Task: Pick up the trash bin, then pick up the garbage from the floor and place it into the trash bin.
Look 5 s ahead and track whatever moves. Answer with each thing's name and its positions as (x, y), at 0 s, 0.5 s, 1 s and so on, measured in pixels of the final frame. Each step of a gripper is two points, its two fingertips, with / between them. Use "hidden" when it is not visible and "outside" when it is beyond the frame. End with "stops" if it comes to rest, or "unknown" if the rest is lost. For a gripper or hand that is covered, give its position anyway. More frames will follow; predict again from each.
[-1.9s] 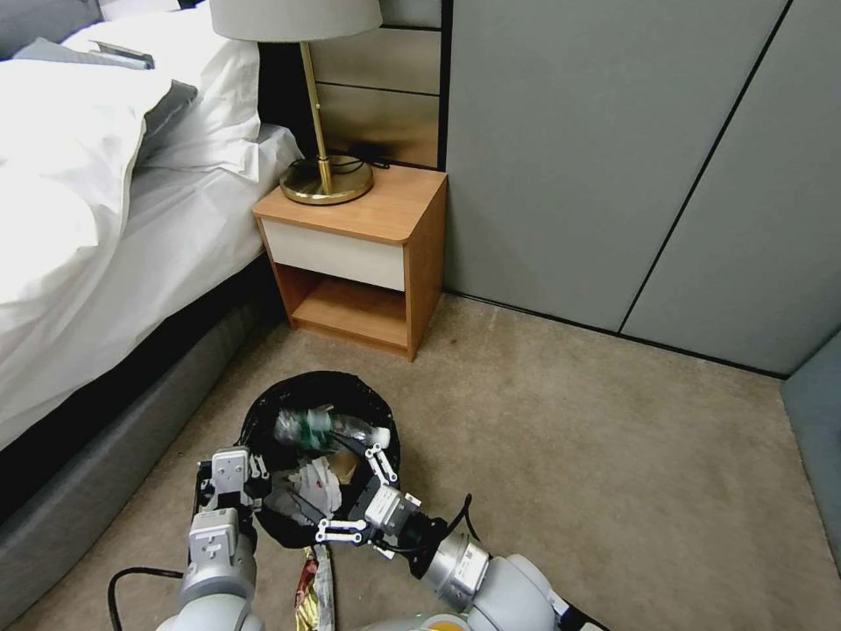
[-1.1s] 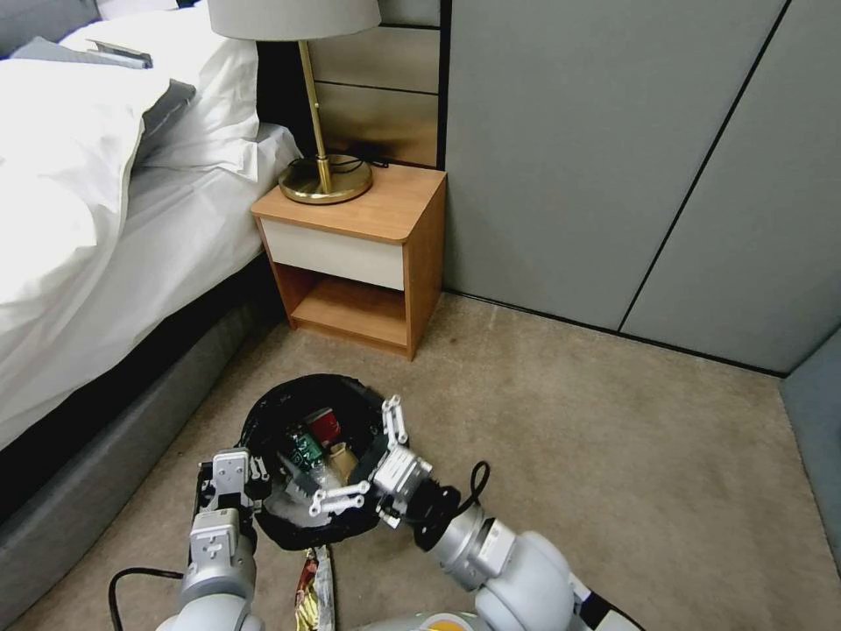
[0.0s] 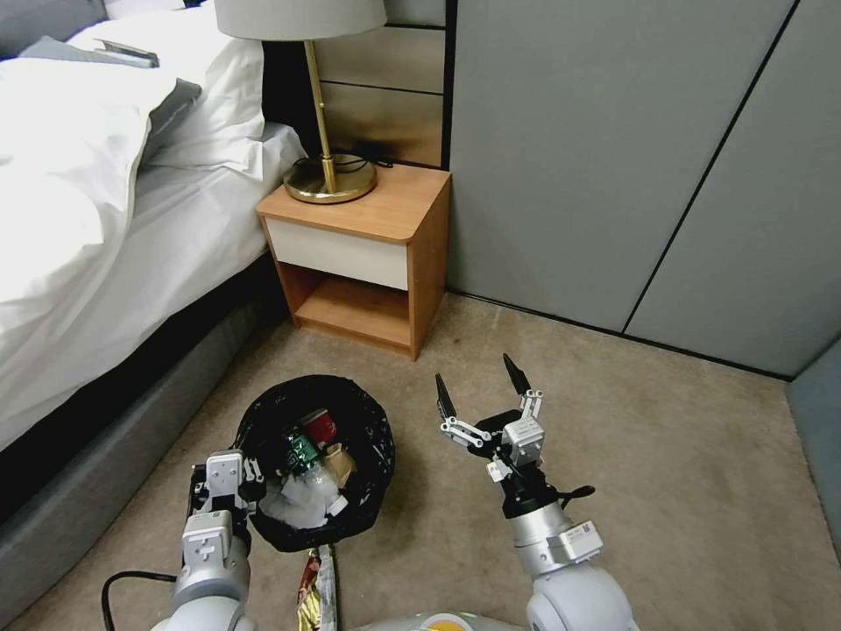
gold and red snack wrapper: (318, 593) (343, 584) (390, 571) (436, 557) (446, 551) (445, 494) (444, 480) stops
robot's right gripper: (504, 358)/(439, 378) (501, 354)/(438, 372) (499, 351)/(436, 369) (500, 351)/(437, 369) (501, 351)/(438, 369) (501, 353)/(439, 370) (502, 350)/(439, 367) (483, 376)/(427, 389) (473, 419)/(423, 432) (471, 442)/(423, 457) (475, 457)/(427, 471)

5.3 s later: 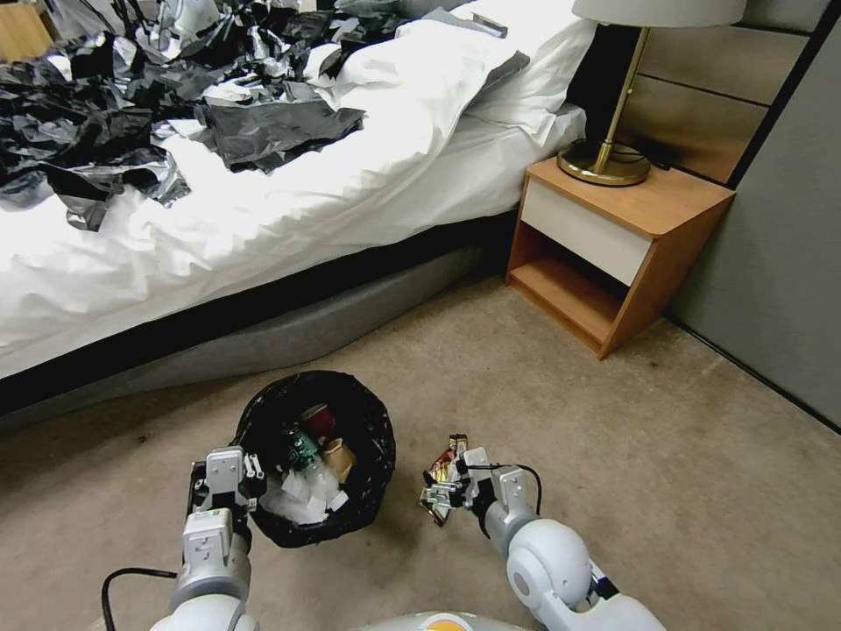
gold and red snack wrapper: (444, 480) (444, 480) (444, 480) (443, 477) (444, 473) (453, 472) (447, 433) (405, 359) (343, 410) (342, 432) (345, 435)
robot's right gripper: (472, 460)/(425, 474) (469, 460)/(424, 472) (467, 456)/(425, 465) (461, 466)/(426, 475) (458, 466)/(438, 471) (453, 465)/(450, 466) (455, 437)/(455, 437) (406, 331)/(405, 331) (322, 411)/(322, 412) (338, 430)/(335, 433) (353, 425)/(322, 458)

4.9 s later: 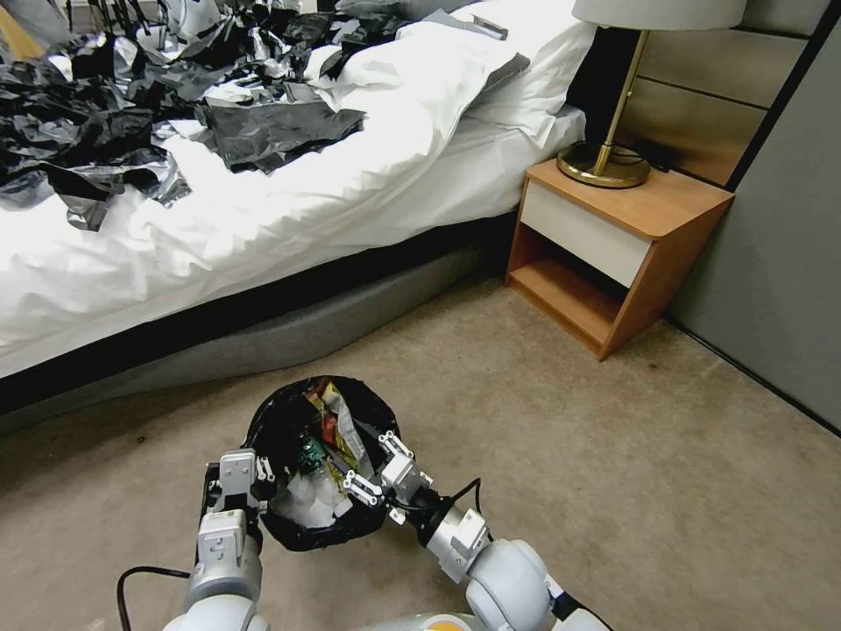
trash bin with black liner: (322, 463) (322, 460) (322, 461) (323, 464) (322, 463) (321, 463) (326, 469) (332, 478) stops
plastic bottle with green label: (321, 473) (322, 470) (322, 471) (322, 474) (320, 473) (320, 472) (326, 478) (333, 487) stops
gold and red snack wrapper: (340, 429) (366, 459) (379, 477) (382, 478) (381, 474) (382, 469) (389, 469) (395, 474) stops
robot's left gripper: (253, 435)/(253, 435) (254, 431)/(254, 431) (254, 432)/(255, 432) (253, 435)/(254, 435) (251, 435)/(252, 435) (248, 436)/(249, 436) (253, 442)/(254, 442) (259, 461)/(260, 461) stops
robot's right gripper: (350, 425)/(324, 452) (366, 422)/(318, 475) (360, 398)/(305, 456) (432, 301)/(357, 339) (546, 288)/(470, 303) (559, 320)/(488, 331) (565, 324)/(495, 333) (579, 325)/(511, 332) (577, 326)/(509, 333) (562, 332)/(496, 342) (556, 335)/(490, 346)

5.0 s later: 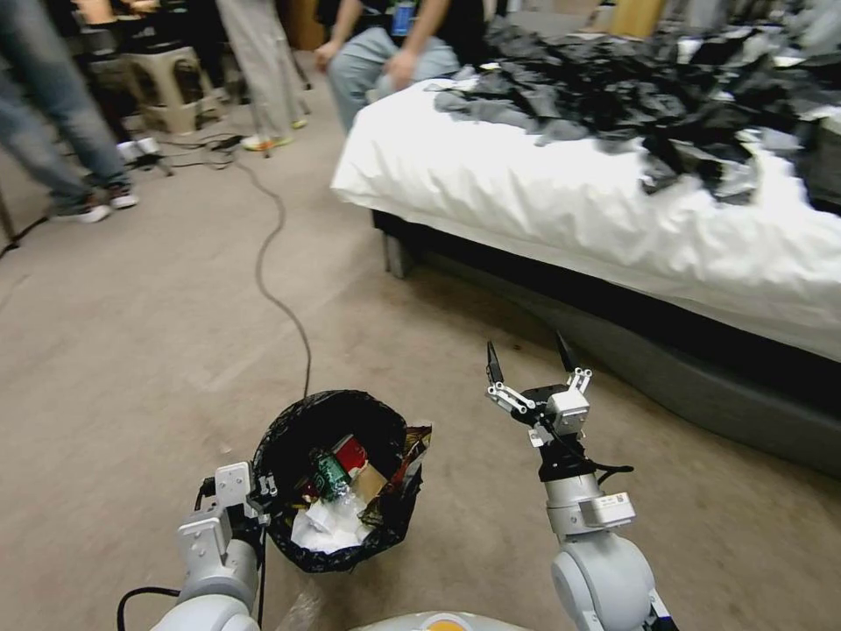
trash bin with black liner: (336, 480) (336, 477) (337, 476) (340, 477) (343, 478) (348, 481) (353, 458) (309, 423) (282, 436) (273, 449) (275, 449)
plastic bottle with green label: (339, 486) (338, 484) (338, 483) (340, 484) (344, 485) (348, 487) (359, 469) (312, 443) (292, 459) (285, 470) (285, 470)
gold and red snack wrapper: (401, 471) (401, 469) (401, 467) (403, 468) (407, 470) (413, 469) (414, 441) (363, 401) (330, 409) (316, 415) (316, 413)
robot's left gripper: (264, 461)/(264, 461) (264, 459)/(264, 458) (264, 458)/(265, 458) (267, 459)/(268, 459) (270, 459)/(271, 459) (273, 460)/(273, 460) (292, 449)/(292, 449) (238, 419)/(239, 419) (214, 442)/(215, 441) (214, 466)/(214, 466) (217, 471)/(229, 463)
robot's right gripper: (556, 335)/(490, 346) (553, 337)/(488, 347) (551, 339)/(486, 350) (550, 339)/(485, 350) (548, 338)/(483, 349) (548, 337)/(484, 348) (551, 338)/(487, 348) (547, 340)/(483, 351) (544, 343)/(481, 354) (538, 345)/(475, 356) (537, 347)/(474, 358)

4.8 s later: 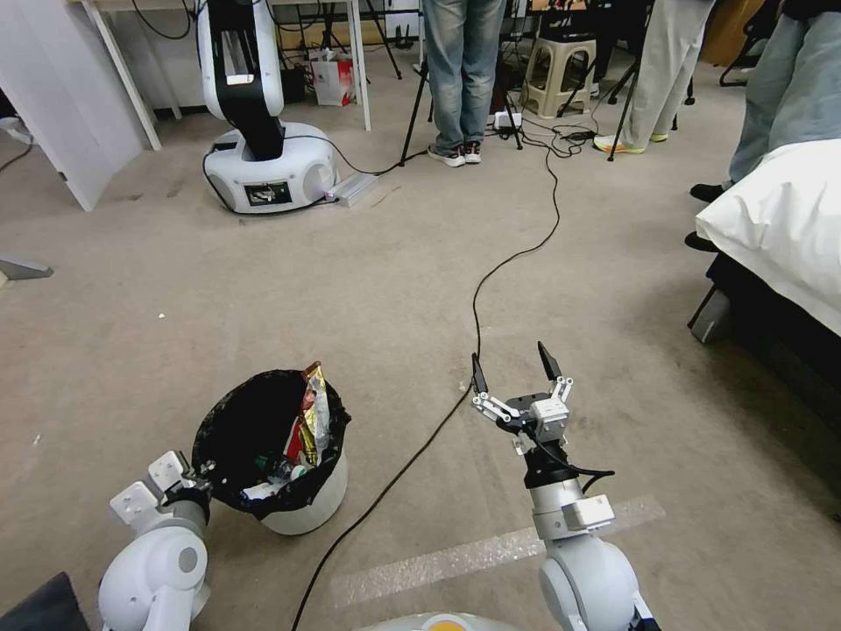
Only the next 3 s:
robot's left gripper: (218, 471)/(219, 470) (220, 468)/(246, 449) (218, 459)/(268, 426) (195, 435)/(254, 405) (197, 408)/(269, 400) (209, 428)/(281, 425) (208, 429)/(280, 425)
robot's right gripper: (538, 346)/(475, 357) (534, 348)/(471, 360) (531, 351)/(468, 363) (525, 353)/(462, 366) (530, 355)/(467, 366) stops

